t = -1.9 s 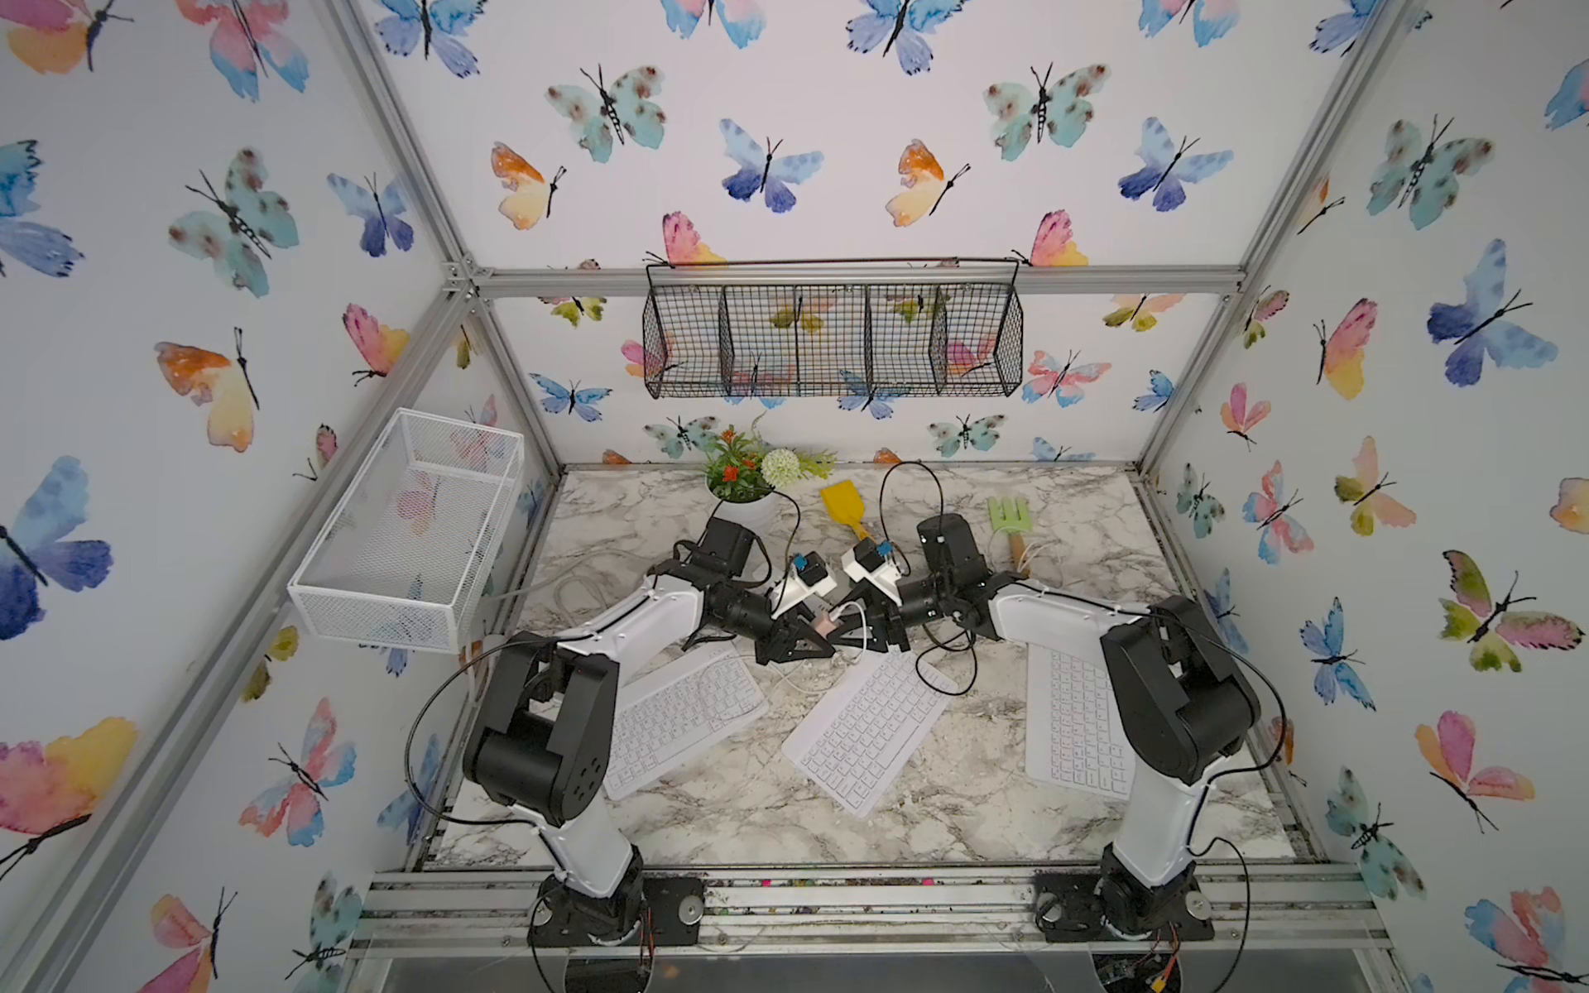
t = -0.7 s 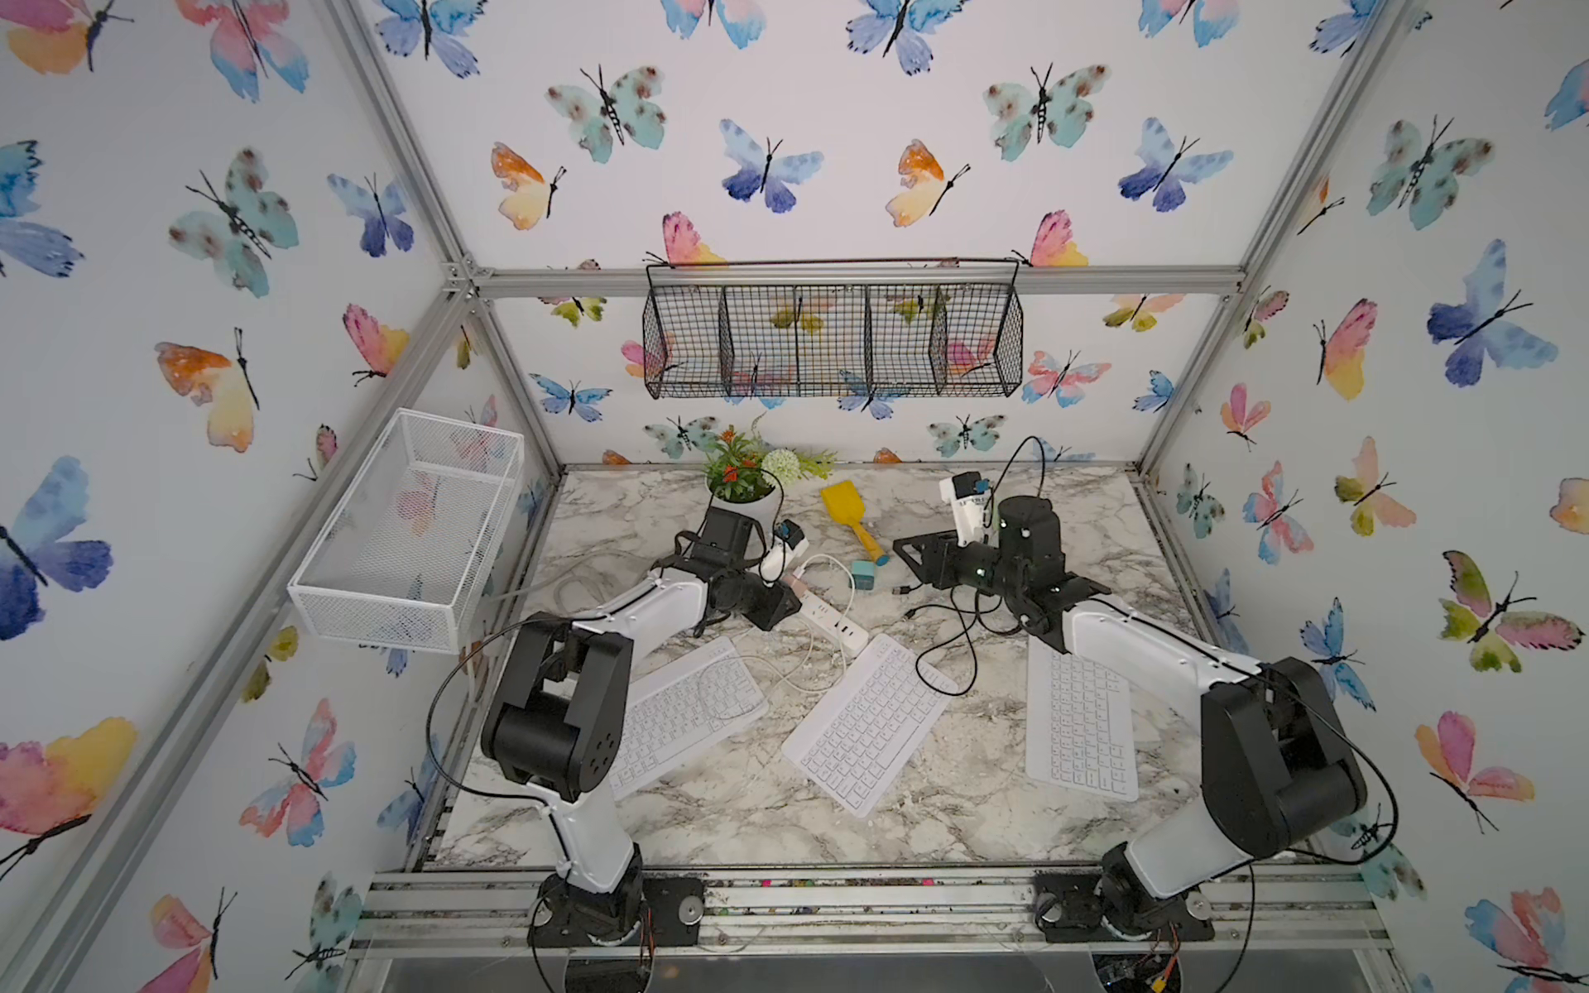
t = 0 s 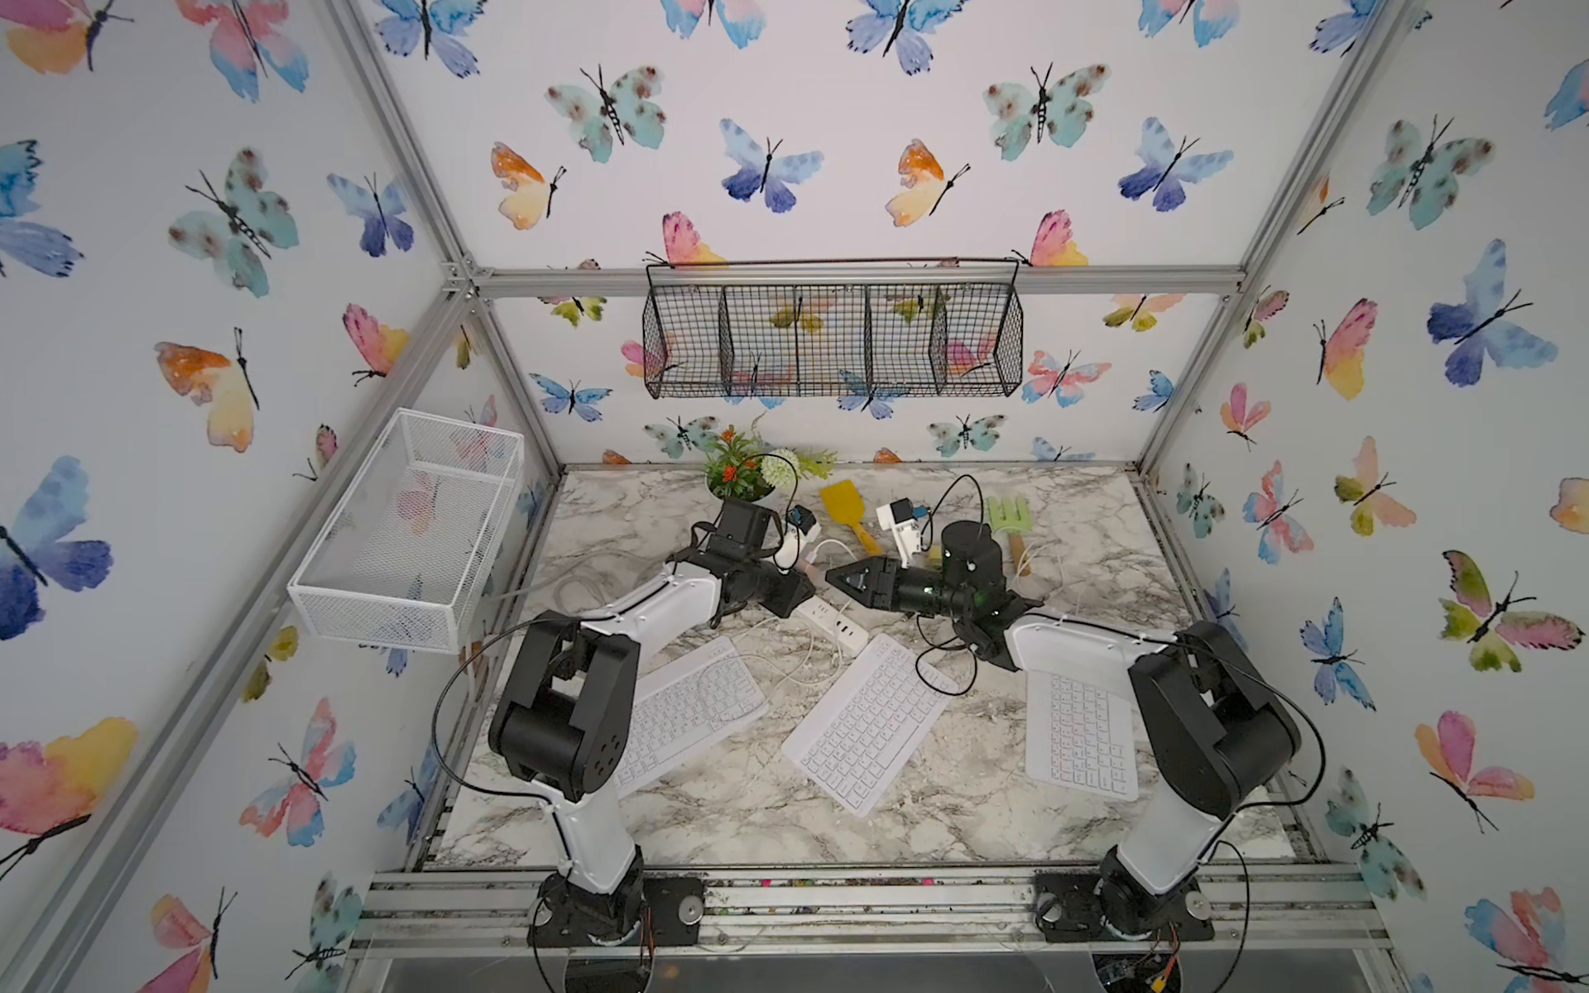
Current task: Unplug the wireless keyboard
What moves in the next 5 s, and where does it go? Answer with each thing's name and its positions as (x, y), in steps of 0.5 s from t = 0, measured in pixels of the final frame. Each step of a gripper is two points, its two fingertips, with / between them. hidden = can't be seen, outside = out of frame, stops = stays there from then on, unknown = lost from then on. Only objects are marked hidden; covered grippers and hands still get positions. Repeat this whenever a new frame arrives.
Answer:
thin white charging cable: (804, 578) (790, 593) (755, 643) (743, 659) (734, 671) stops
robot's right gripper: (826, 576)/(835, 579) (814, 562)/(824, 566) (809, 559)/(817, 564) (811, 562)/(813, 564) (818, 567)/(820, 568) (822, 567)/(824, 569) (815, 572)/(817, 573) (824, 558)/(826, 560) (808, 569)/(809, 571) (858, 558)/(859, 560) (853, 547)/(855, 549)

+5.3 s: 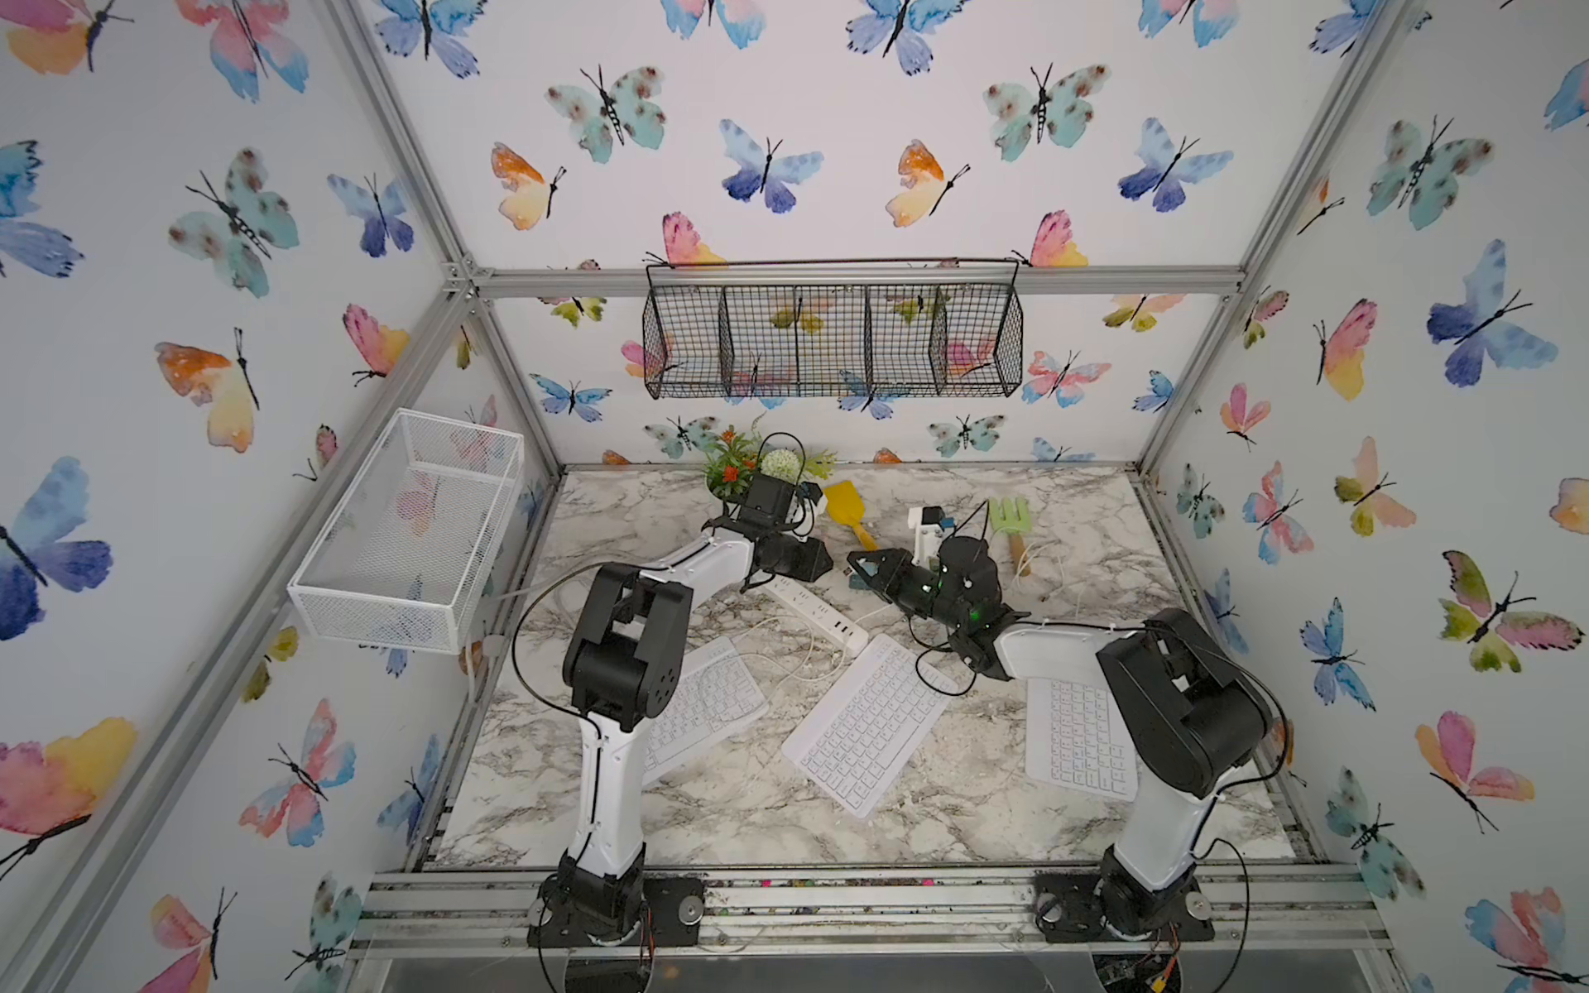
robot's left gripper: (815, 559)/(827, 562) (812, 563)/(831, 565) (795, 569)/(822, 570) (712, 569)/(744, 563) (686, 640)/(719, 629) (666, 664)/(700, 649) (661, 702)/(695, 683) (651, 719)/(684, 699) stops
robot's right gripper: (850, 556)/(852, 558) (842, 570)/(844, 572) (828, 579)/(831, 580) (772, 618)/(774, 618) (789, 660)/(799, 659) (807, 672)/(827, 666) (830, 660)/(848, 646) (791, 627)/(795, 603) (762, 636)/(758, 608) (747, 646)/(741, 621) (738, 650)/(735, 636)

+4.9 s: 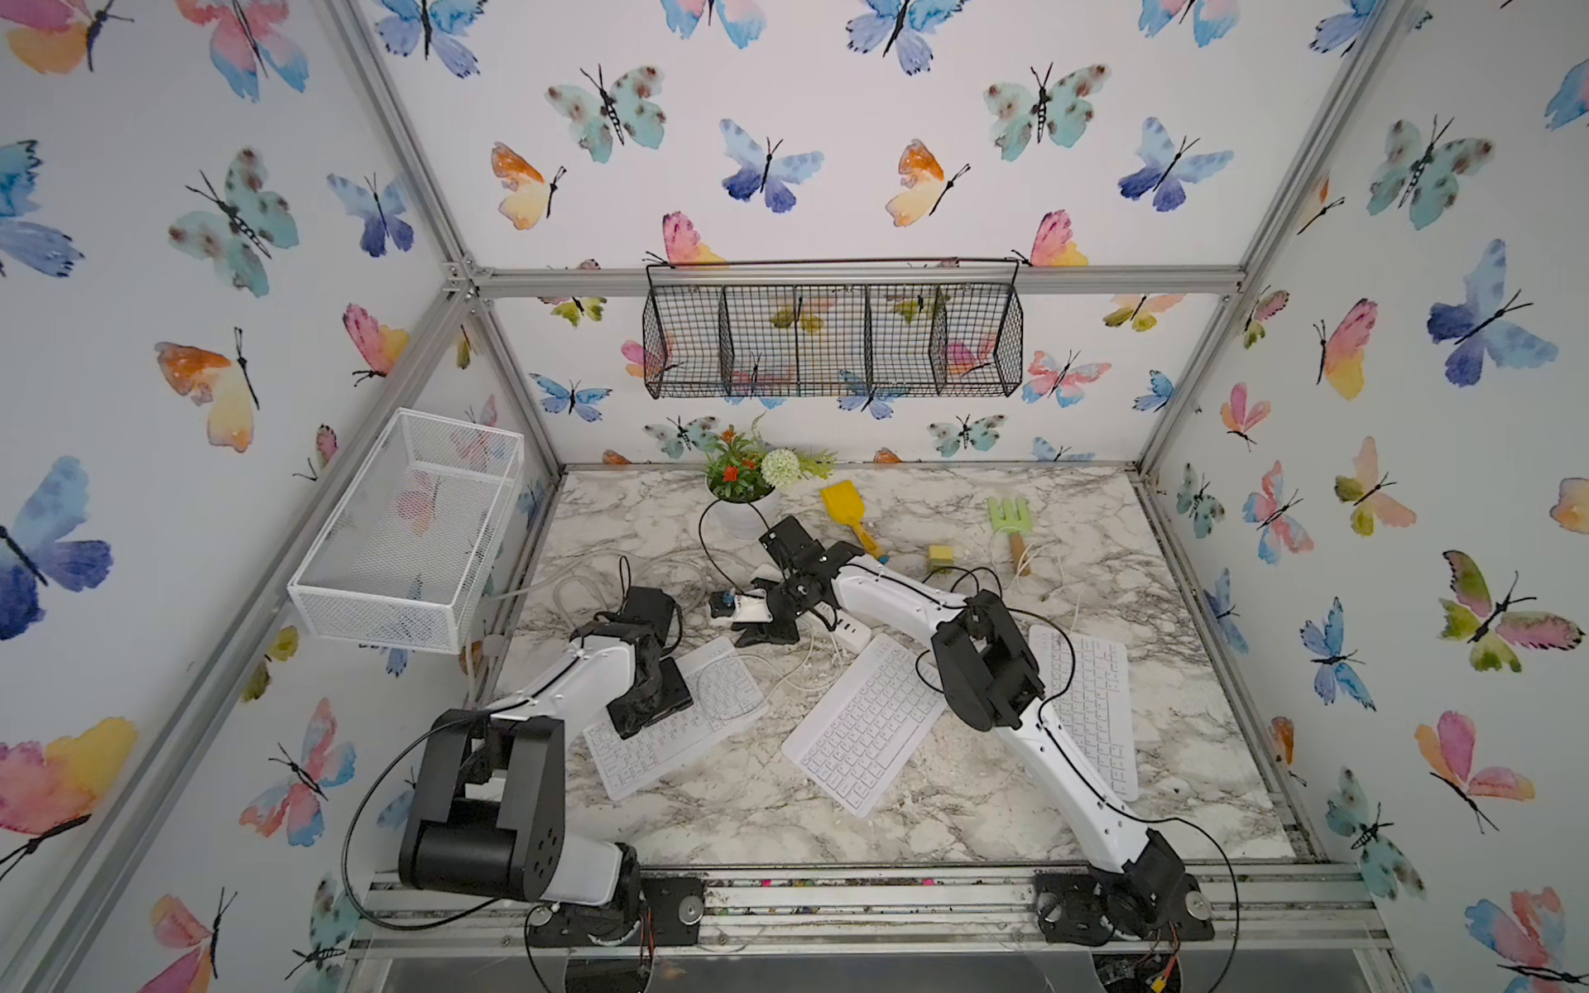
thin white charging cable: (730, 678) (728, 698) (724, 714) (723, 717) (723, 717) (723, 717) (723, 717) (725, 713) (731, 706) stops
robot's left gripper: (640, 725)/(676, 707) (640, 723)/(676, 704) (643, 738)/(679, 717) (647, 741)/(682, 720) (646, 741)/(682, 720) (649, 739)/(686, 721) (654, 733)/(691, 716) (657, 729)/(694, 713) (674, 709)/(709, 695) (685, 699)/(717, 689) (686, 697)/(719, 687)
robot's right gripper: (737, 648)/(734, 633) (742, 665)/(742, 657) (737, 688)/(738, 671) (740, 683)/(741, 670) (740, 685)/(740, 671) (741, 691)/(742, 673) (749, 692)/(749, 685) (753, 687)/(754, 681) (769, 670)/(770, 665) (777, 653)/(777, 648) (785, 653)/(785, 651)

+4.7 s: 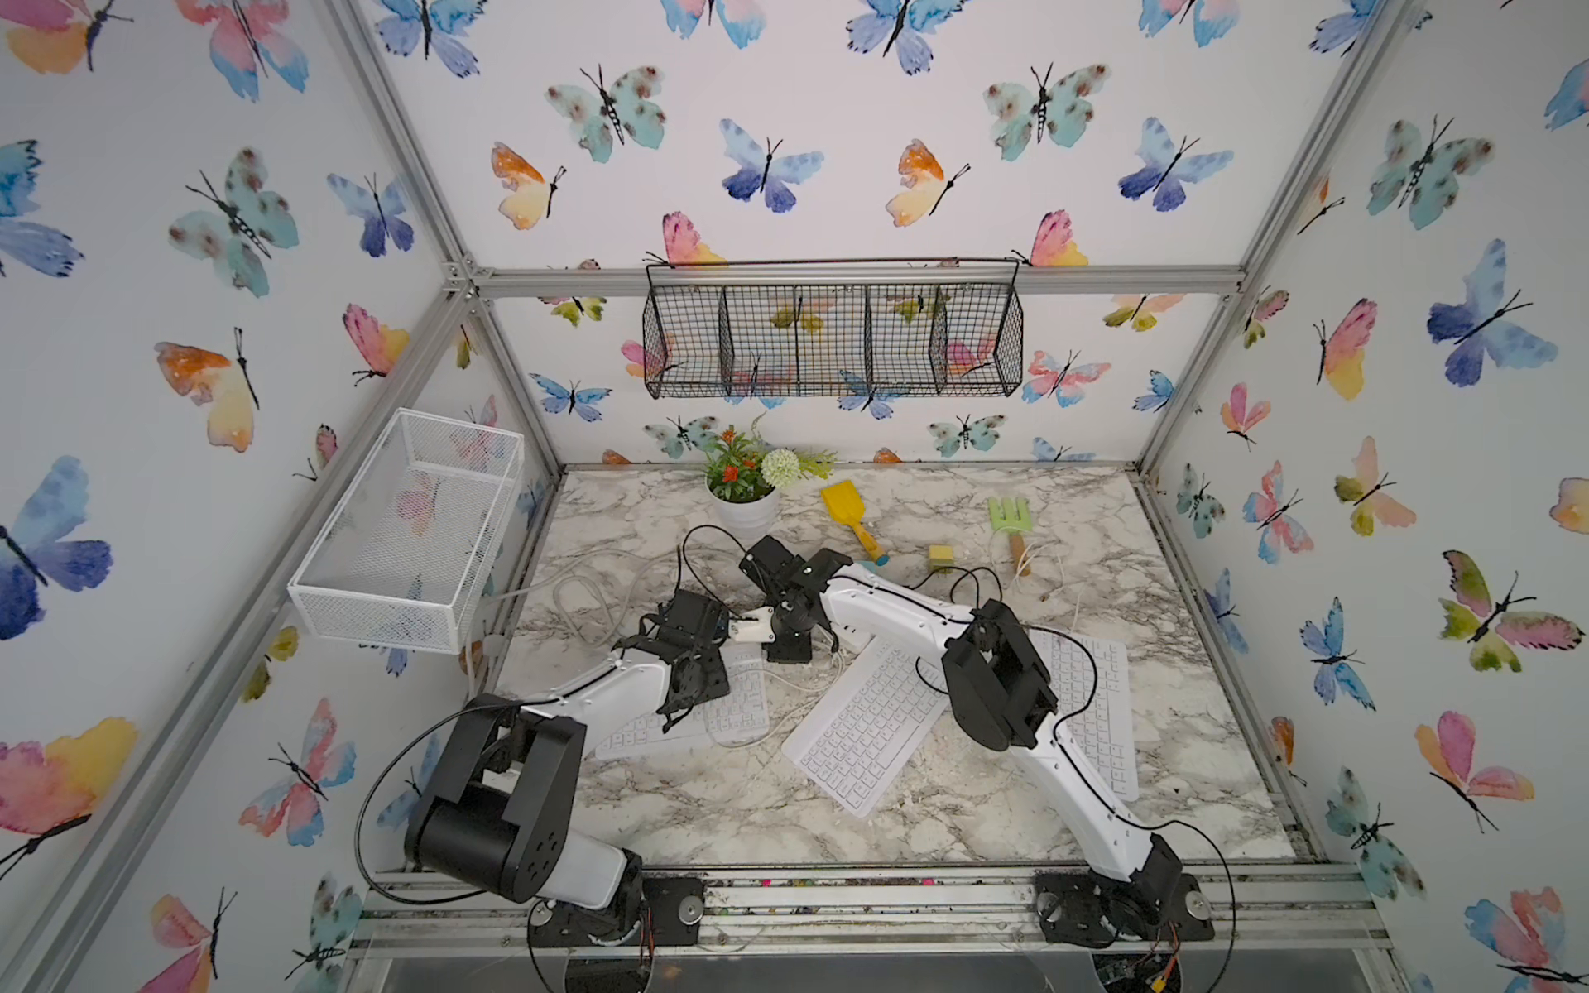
robot's left gripper: (686, 697)/(718, 687) (687, 696)/(719, 686) (687, 696)/(719, 686) (686, 696)/(719, 687) (688, 696)/(721, 687) (688, 695)/(721, 686) (689, 696)/(721, 688) (689, 695)/(721, 687) (690, 696)/(721, 688) (690, 693)/(724, 685) (704, 660)/(739, 649)

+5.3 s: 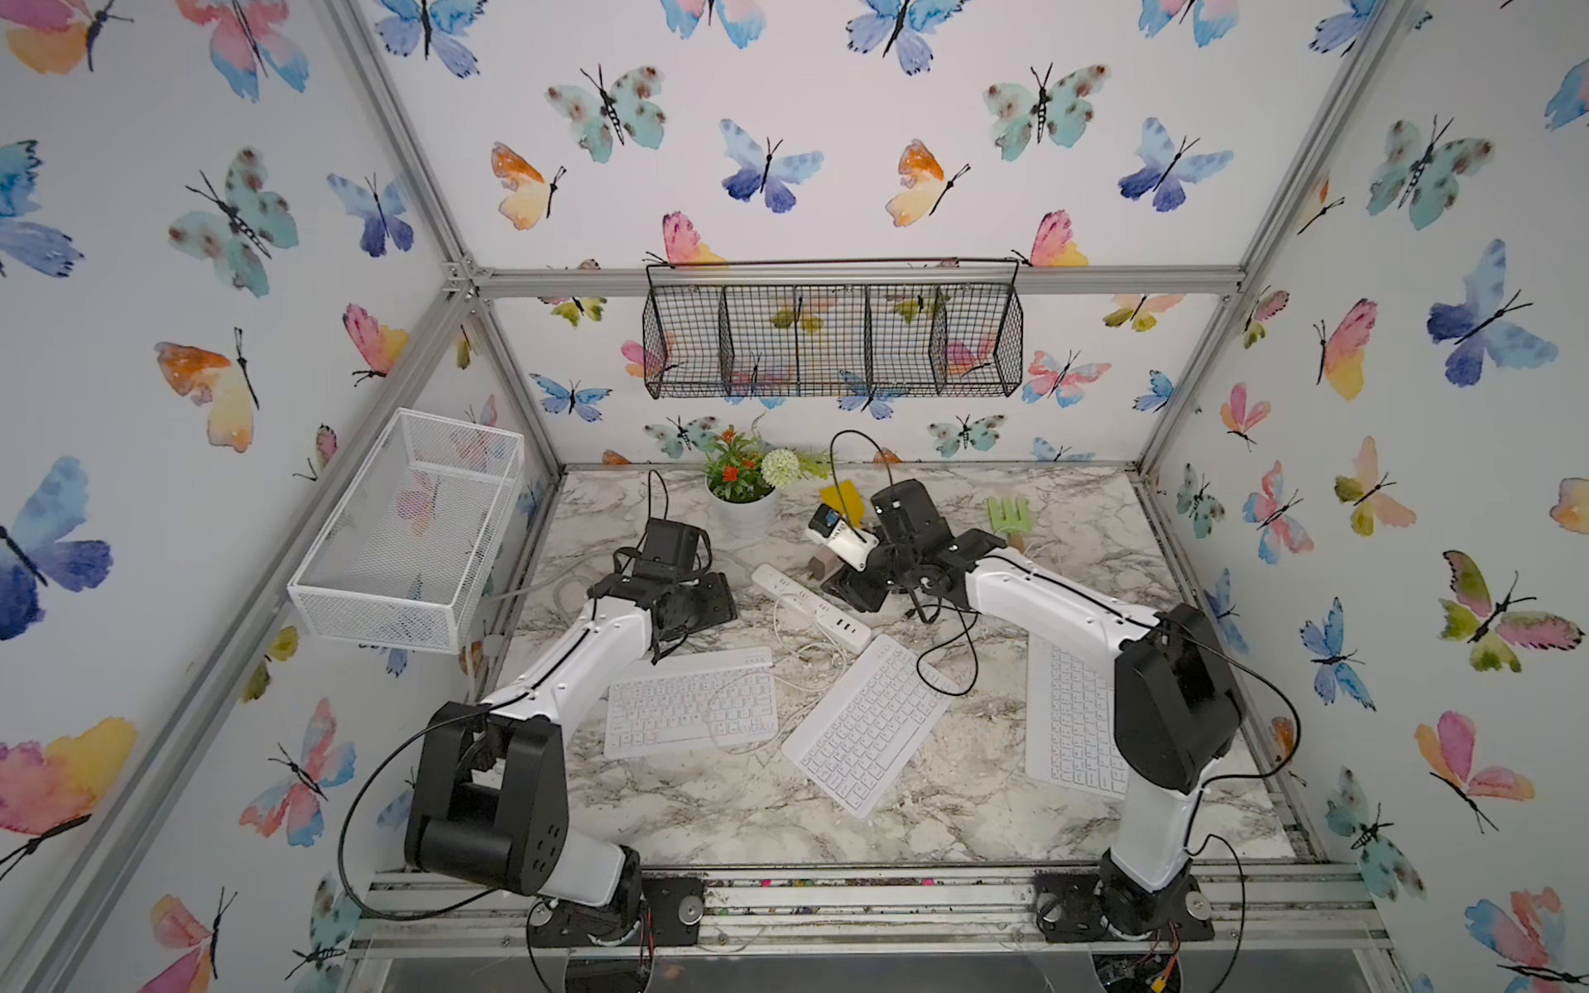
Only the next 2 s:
robot's left gripper: (694, 615)/(731, 602) (637, 584)/(692, 567) (602, 620)/(665, 609) stops
robot's right gripper: (826, 587)/(843, 558) (958, 553)/(1013, 535) (1044, 574)/(1110, 581) (1051, 587)/(1118, 595) (1038, 604)/(1100, 606)

